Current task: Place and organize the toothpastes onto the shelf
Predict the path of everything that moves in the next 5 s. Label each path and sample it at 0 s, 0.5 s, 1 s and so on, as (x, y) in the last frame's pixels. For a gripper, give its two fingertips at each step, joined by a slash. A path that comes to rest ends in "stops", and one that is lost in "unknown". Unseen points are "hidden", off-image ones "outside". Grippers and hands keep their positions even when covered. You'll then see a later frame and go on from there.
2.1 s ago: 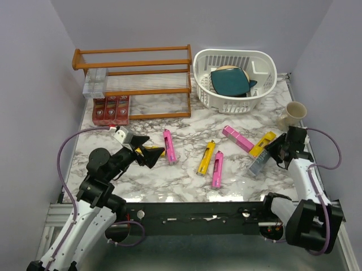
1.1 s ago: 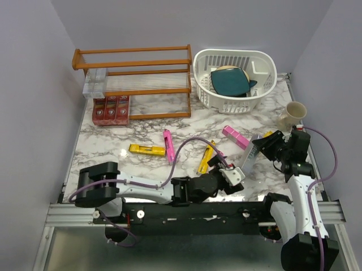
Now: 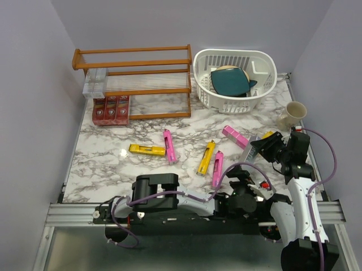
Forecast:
silver toothpaste box: (248, 155) (247, 155) (238, 152) (221, 144) (178, 117) (146, 101) (128, 92) (118, 86) (116, 84) (110, 82) (109, 82)
robot's left gripper: (238, 163)/(249, 176) (237, 164)/(243, 170) (231, 161)/(238, 167) (211, 154)/(218, 159) (169, 131)/(178, 133) (140, 112)/(150, 112) (126, 105)/(135, 106) (116, 94)/(125, 93) (115, 91)/(124, 91) (108, 89)/(117, 89) (106, 88)/(118, 88)
robot's right gripper: (252, 143)/(257, 149) (251, 142)/(255, 148) (248, 139)/(255, 148) (247, 132)/(257, 140) (244, 128)/(255, 133) (241, 127)/(252, 132) (238, 128)/(248, 132) stops

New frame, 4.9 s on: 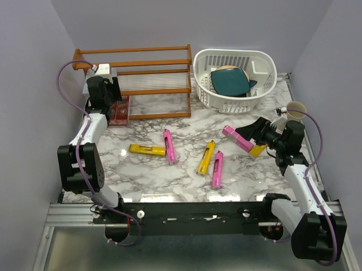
robot's left gripper: (106, 89)/(118, 89) (103, 84)/(114, 83) (114, 84)/(124, 85) (120, 88)/(129, 89) (114, 89)/(125, 89) (116, 83)/(128, 84) (118, 80)/(135, 81) (114, 81)/(131, 82) (114, 79)/(133, 80) (114, 89)/(134, 86) (140, 136)/(157, 133)

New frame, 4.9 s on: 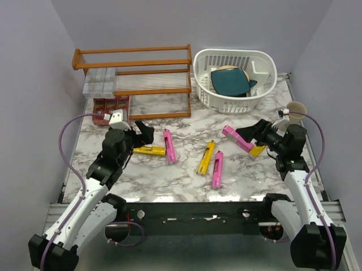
pink toothpaste box: (218, 170) (218, 170) (218, 170) (218, 170) (218, 170) (218, 170) (218, 170) (220, 165) (220, 162) (219, 160) (218, 158)
robot's left gripper: (136, 131)/(153, 128) (159, 156)/(175, 154) (167, 156)/(183, 155) (166, 155)/(182, 154) (166, 153)/(182, 152) (164, 153)/(180, 153) (166, 155)/(182, 156) (180, 157)/(196, 160) (204, 162)/(217, 173) (207, 167)/(219, 177) (211, 168)/(218, 174)
robot's right gripper: (237, 130)/(247, 132) (236, 130)/(246, 132) (233, 131)/(243, 133) (220, 135)/(233, 135) (220, 145)/(234, 146) (214, 156)/(229, 156) (217, 156)/(223, 156) (221, 149)/(227, 150) (224, 144)/(230, 145) (228, 141)/(233, 143) (229, 142)/(234, 145)

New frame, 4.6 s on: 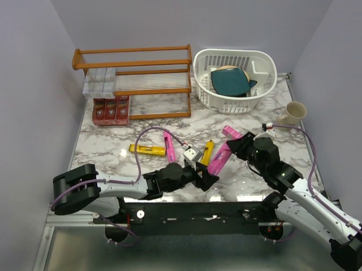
pink toothpaste box: (219, 159) (217, 158) (214, 157) (197, 137) (170, 119) (167, 113) hidden hidden hidden hidden hidden
robot's left gripper: (208, 167)/(219, 177) (212, 169)/(217, 173) (208, 169)/(213, 172) (192, 151)/(199, 154) (165, 134)/(172, 135) (164, 127)/(171, 127) (172, 115)/(178, 115) (180, 109)/(186, 109) (179, 108)/(189, 108) (182, 107)/(193, 107) (176, 110)/(192, 110)
robot's right gripper: (228, 142)/(233, 144) (230, 142)/(234, 145) (227, 138)/(238, 144) (231, 129)/(248, 134) (234, 132)/(252, 137) (236, 133)/(254, 138) (239, 132)/(257, 139) (238, 133)/(256, 140) (236, 135)/(255, 141) stops

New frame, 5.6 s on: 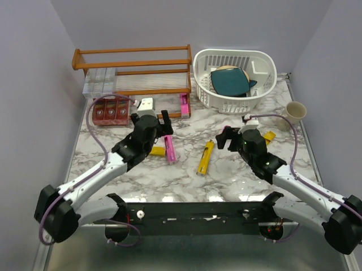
pink toothpaste box: (169, 147) (169, 147) (169, 147) (169, 147) (172, 148) (177, 150) (192, 146) (203, 143) stops
robot's left gripper: (150, 122)/(169, 120) (124, 134)/(143, 131) (116, 143)/(136, 140) (114, 142)/(133, 138) (121, 141)/(140, 139) (133, 142)/(150, 142) (157, 148)/(170, 151) (180, 150)/(195, 155) (189, 154)/(204, 160) (197, 158)/(207, 161) (199, 158)/(205, 159)
robot's right gripper: (217, 136)/(234, 136) (183, 136)/(200, 133) (162, 134)/(177, 131) (157, 135)/(169, 132) (165, 140)/(174, 138) (173, 142)/(180, 140) (188, 134)/(195, 135) (203, 131)/(208, 134) stops

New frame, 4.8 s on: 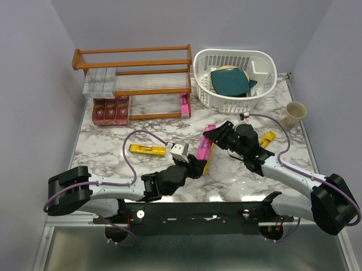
pink toothpaste box: (205, 144) (203, 144) (192, 138) (182, 124) (173, 111) (175, 108) (176, 106) stops
robot's left gripper: (199, 158)/(206, 160) (196, 158)/(203, 159) (179, 151)/(185, 152) (162, 134)/(169, 134) (170, 116)/(176, 116) (172, 109)/(179, 108) (173, 109)/(179, 109) (172, 109)/(181, 109) (173, 110)/(182, 109) (172, 110)/(184, 109) (145, 118)/(163, 116)
robot's right gripper: (204, 133)/(208, 136) (202, 130)/(211, 136) (217, 127)/(230, 133) (238, 128)/(254, 133) (245, 129)/(263, 135) (245, 129)/(263, 135) (245, 130)/(263, 135) (245, 130)/(263, 136) (245, 130)/(263, 136) (244, 130)/(262, 136) (234, 129)/(253, 134)

